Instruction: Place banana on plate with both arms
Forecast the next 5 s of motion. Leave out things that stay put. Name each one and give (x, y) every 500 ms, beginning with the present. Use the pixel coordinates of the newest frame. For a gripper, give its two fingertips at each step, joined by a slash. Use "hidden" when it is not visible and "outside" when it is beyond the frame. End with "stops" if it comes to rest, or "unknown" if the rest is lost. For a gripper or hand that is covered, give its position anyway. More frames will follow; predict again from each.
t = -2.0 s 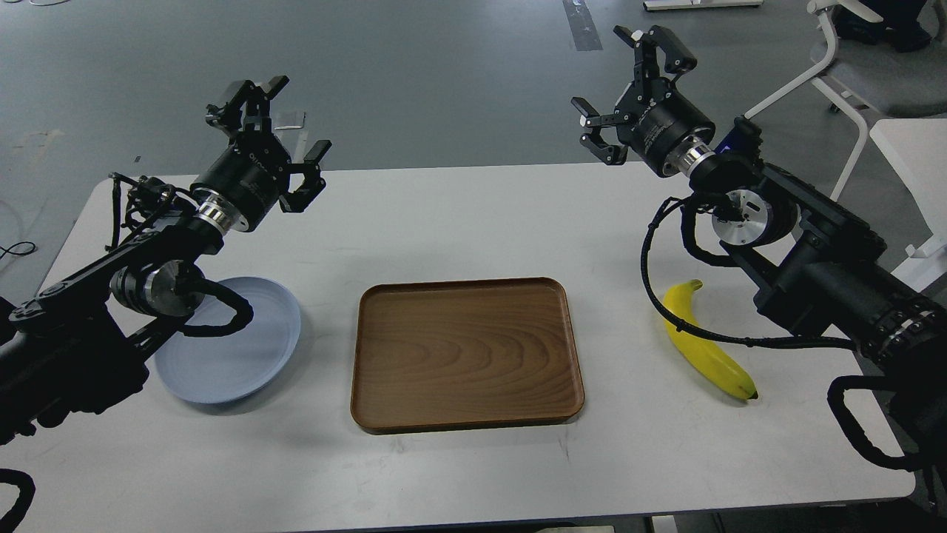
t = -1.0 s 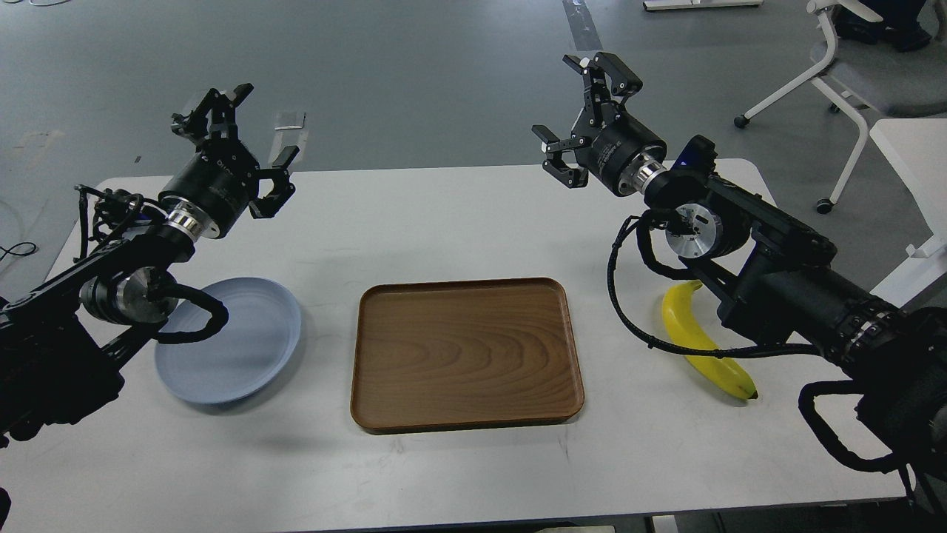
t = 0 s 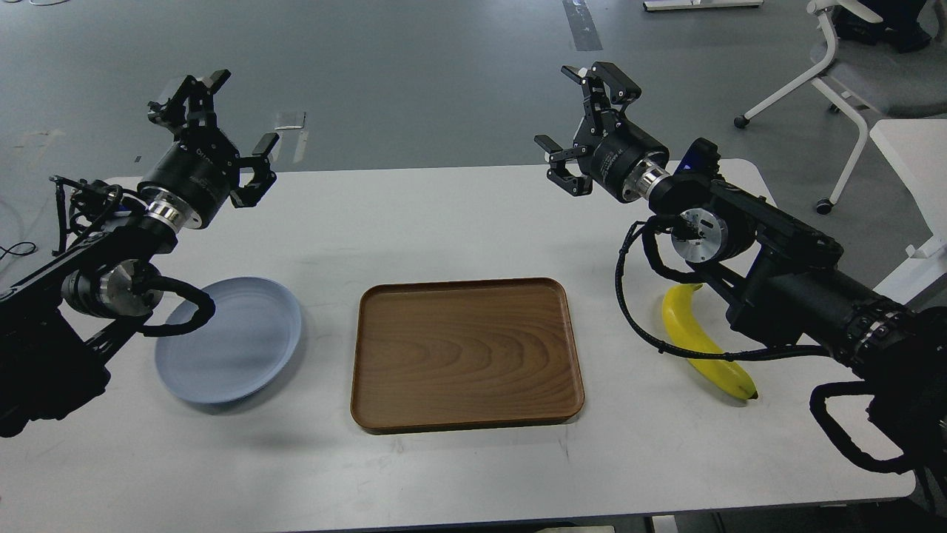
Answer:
light blue plate: (229, 339) (229, 339) (229, 339) (229, 339) (229, 339) (229, 339) (225, 340) (204, 346) (213, 277) (329, 255) (432, 310)
robot's left gripper: (217, 69)/(265, 126) (254, 59)/(254, 105) (274, 156)/(233, 160) (178, 273)/(126, 273) (162, 318)/(116, 324) (159, 331)/(123, 335) (156, 346)/(149, 347) (144, 335)/(144, 335) (143, 256)/(143, 256) (297, 221)/(297, 221) (394, 268)/(394, 268)
robot's right gripper: (570, 67)/(542, 131) (573, 66)/(545, 130) (587, 48)/(553, 112) (590, 48)/(556, 112) (592, 46)/(558, 110) (598, 44)/(564, 108) (598, 52)/(565, 115) (603, 60)/(570, 121) (608, 60)/(575, 121) (612, 61)/(580, 122) (639, 29)/(604, 93)

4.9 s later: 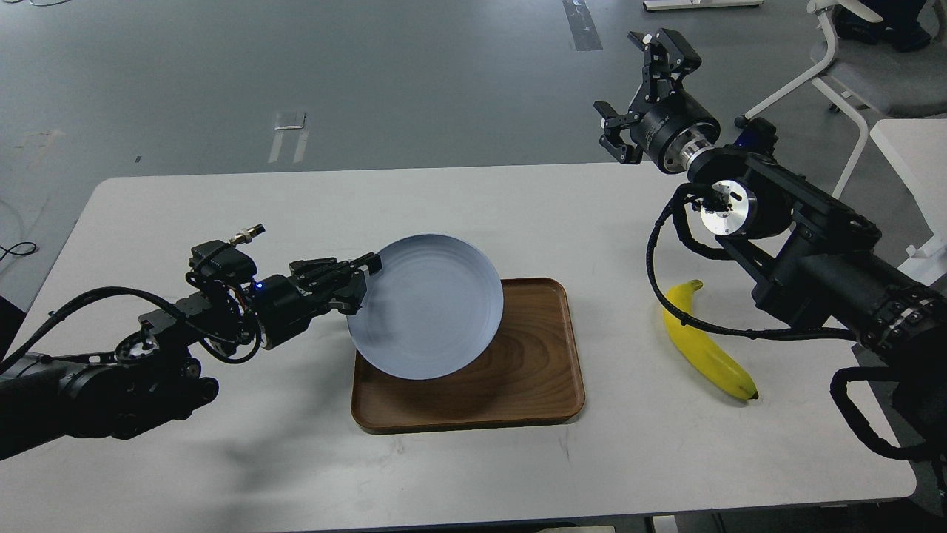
light blue plate: (426, 306) (459, 329) (463, 345) stops
yellow banana: (704, 345) (704, 345) (704, 345) (704, 345) (704, 345) (704, 345) (704, 345) (703, 345) (667, 342) (566, 276) (459, 323)
robot's left gripper: (383, 261)/(383, 261) (431, 286)/(431, 286) (427, 304)/(426, 304) (440, 310)/(408, 291) (374, 82)/(345, 111) (280, 33)/(289, 94) (278, 66)/(285, 123) (278, 68)/(285, 124) (277, 84)/(283, 139) (278, 85)/(284, 140) (254, 78)/(261, 134)
robot's right gripper: (638, 33)/(603, 97) (648, 14)/(611, 79) (658, 12)/(621, 77) (660, 15)/(623, 80) (620, 58)/(625, 115) (630, 260)/(673, 259) (670, 326)/(714, 314) (665, 339)/(684, 333) (662, 344)/(662, 344) (535, 268)/(535, 268) (450, 336)/(450, 336)

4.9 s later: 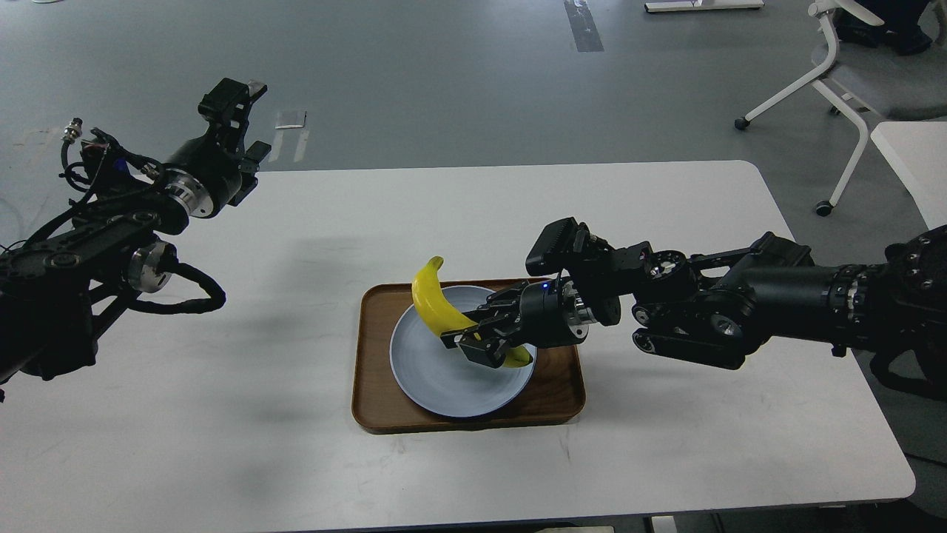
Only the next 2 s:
yellow banana: (462, 320) (448, 340) (435, 360) stops
robot's right gripper: (451, 324)/(451, 324) (442, 359)/(462, 333) (441, 345)/(473, 315) (478, 166)/(515, 173) (593, 39)/(576, 106)

